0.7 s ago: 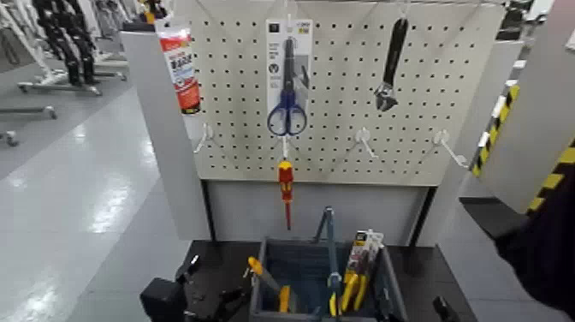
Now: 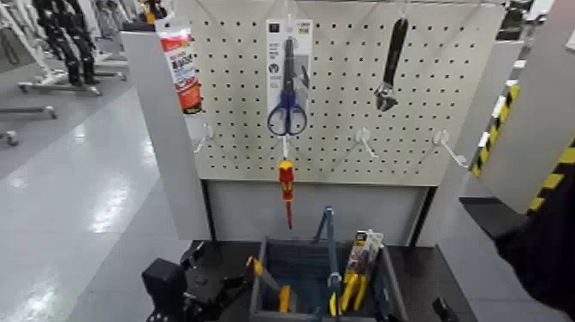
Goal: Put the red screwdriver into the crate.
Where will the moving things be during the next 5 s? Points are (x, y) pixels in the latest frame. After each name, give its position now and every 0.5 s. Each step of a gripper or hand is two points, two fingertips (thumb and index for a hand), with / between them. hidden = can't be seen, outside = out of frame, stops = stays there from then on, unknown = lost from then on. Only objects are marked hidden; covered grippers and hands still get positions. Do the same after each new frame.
red and yellow screwdriver: (287, 191) (287, 191) (286, 191) (285, 191) (284, 191) (283, 191) (286, 189) (288, 188) (288, 197) (292, 221) (297, 250)
robot's left gripper: (206, 249)/(253, 263) (217, 218)/(258, 236) (239, 194)/(273, 217) (254, 180)/(284, 205) (266, 173)/(294, 197) (284, 178)/(298, 190) (291, 181)/(297, 185) (292, 177)/(298, 181) (292, 187)/(298, 191) (295, 212)/(301, 215) (302, 244)/(308, 245)

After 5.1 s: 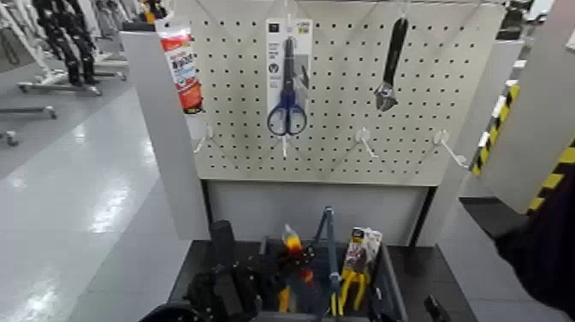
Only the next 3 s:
red and yellow screwdriver: (298, 256) hidden hidden hidden hidden hidden (301, 287)
human hand: outside outside outside (394, 225)/(383, 238) (286, 296)/(277, 304) (281, 307)/(271, 312) (299, 283)/(288, 293)
robot's left gripper: (302, 247)/(311, 249) (287, 243)/(313, 247) (269, 219)/(304, 232) (232, 217)/(275, 232) (205, 239)/(252, 250) (189, 262)/(240, 275) (175, 272)/(230, 284)

